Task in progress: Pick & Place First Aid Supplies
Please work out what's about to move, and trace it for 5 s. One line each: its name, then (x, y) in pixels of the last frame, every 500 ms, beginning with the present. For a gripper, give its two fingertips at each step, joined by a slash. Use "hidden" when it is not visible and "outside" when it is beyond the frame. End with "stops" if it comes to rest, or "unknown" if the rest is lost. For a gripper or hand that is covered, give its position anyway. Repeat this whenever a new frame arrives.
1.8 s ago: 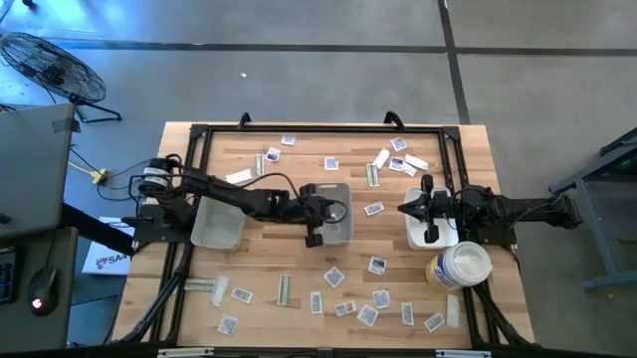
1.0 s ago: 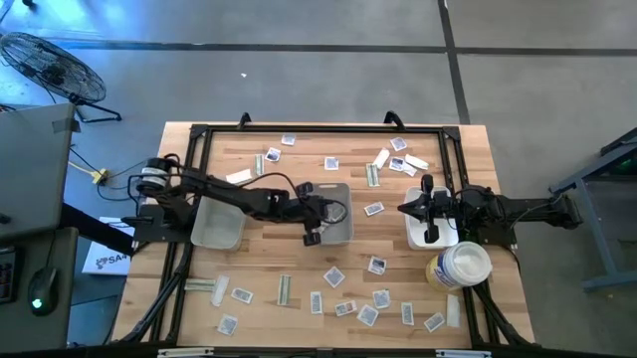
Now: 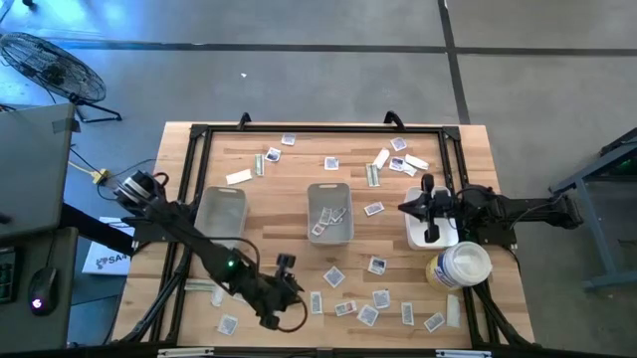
green and white wrapped bandage: hidden hidden (285, 289) (285, 289) (285, 290) (283, 290) (269, 274) (244, 245) (227, 224) hidden hidden
robot's left gripper: (304, 291)/(301, 300) (302, 290)/(301, 298) (288, 302)/(286, 311) (288, 301)/(286, 309) (289, 304)/(287, 309) (285, 304)/(285, 304) (277, 286)/(277, 286) (248, 241)/(248, 241) (230, 219)/(230, 219) (236, 220)/(236, 220) (236, 223)/(236, 223)

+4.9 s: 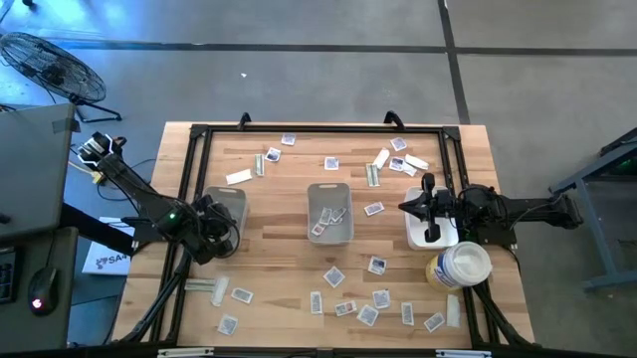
robot's left gripper: (236, 222)/(236, 222) (233, 222)/(235, 228) (242, 217)/(244, 225) (243, 219)/(245, 228) (240, 230)/(241, 239) stops
robot's right gripper: (398, 207)/(398, 206) (399, 206)/(399, 205) (404, 208)/(404, 207) (390, 227)/(390, 227) (360, 266)/(360, 265) (343, 270)/(342, 265) (347, 261)/(345, 253) (343, 275)/(340, 267) (344, 293)/(341, 285) (337, 294)/(334, 285) (333, 292)/(332, 284)

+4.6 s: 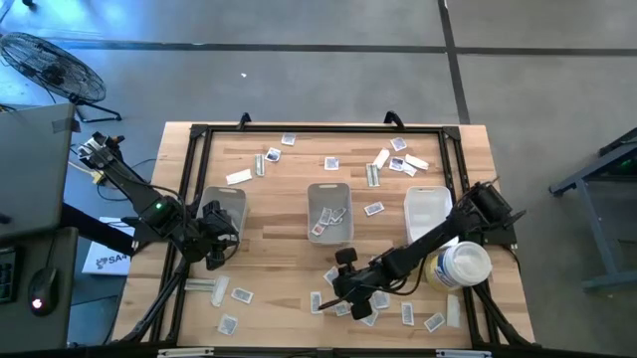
robot's right gripper: (336, 294)/(334, 285) (333, 291)/(331, 283) (335, 284)/(335, 278) (338, 277)/(338, 277) (345, 285)/(345, 283) (345, 285)/(344, 281) (345, 286)/(344, 282) (344, 290)/(344, 283) (348, 284)/(348, 277) (349, 279)/(349, 274) (349, 276)/(349, 275)

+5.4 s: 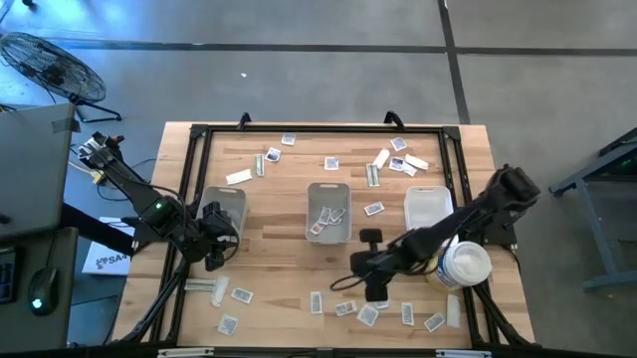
robot's right gripper: (355, 268)/(355, 268) (377, 222)/(377, 222) (417, 194)/(417, 194) (425, 215)/(425, 215) (428, 212)/(428, 212) (419, 209)/(421, 205) (377, 252)/(378, 246) (375, 262)/(376, 257) (371, 256)/(372, 251) stops

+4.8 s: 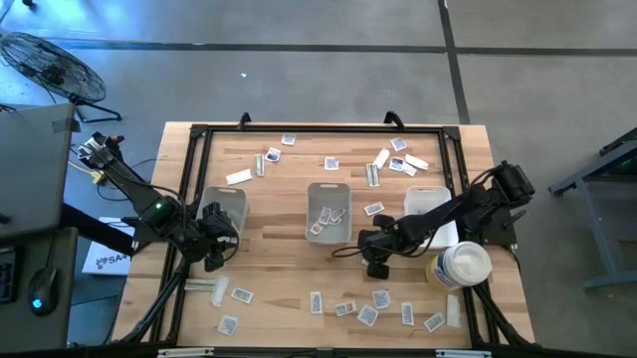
square wipe packet: (371, 262) (376, 255) (380, 249) hidden hidden hidden (420, 219) stops
robot's right gripper: (368, 255)/(369, 250) (369, 252)/(369, 251) (375, 243)/(375, 243) (417, 208)/(417, 208) (426, 216)/(426, 216) (423, 209)/(426, 205) (379, 238)/(380, 233) (380, 284)/(381, 279) (386, 294)/(393, 288) (383, 299)/(390, 294) (386, 296)/(390, 294)

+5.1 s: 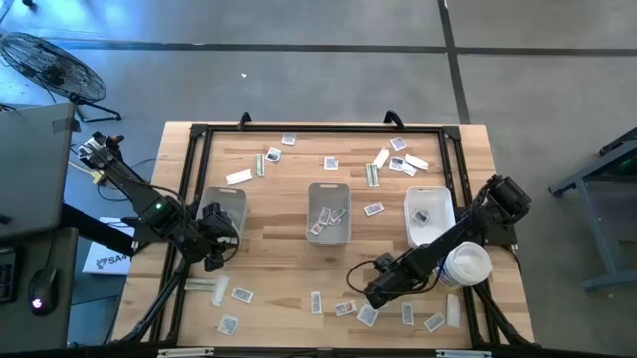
square wipe packet: (381, 298) hidden hidden hidden hidden hidden hidden hidden hidden (424, 219) (424, 219)
robot's right gripper: (387, 295)/(390, 294) (391, 287)/(391, 286) (396, 280)/(396, 280) (408, 250)/(408, 250) (422, 218)/(422, 218) (431, 215)/(431, 214) (422, 213)/(429, 210) (368, 235)/(373, 229) (356, 295)/(356, 286) (364, 311)/(363, 303) (366, 310)/(365, 306)

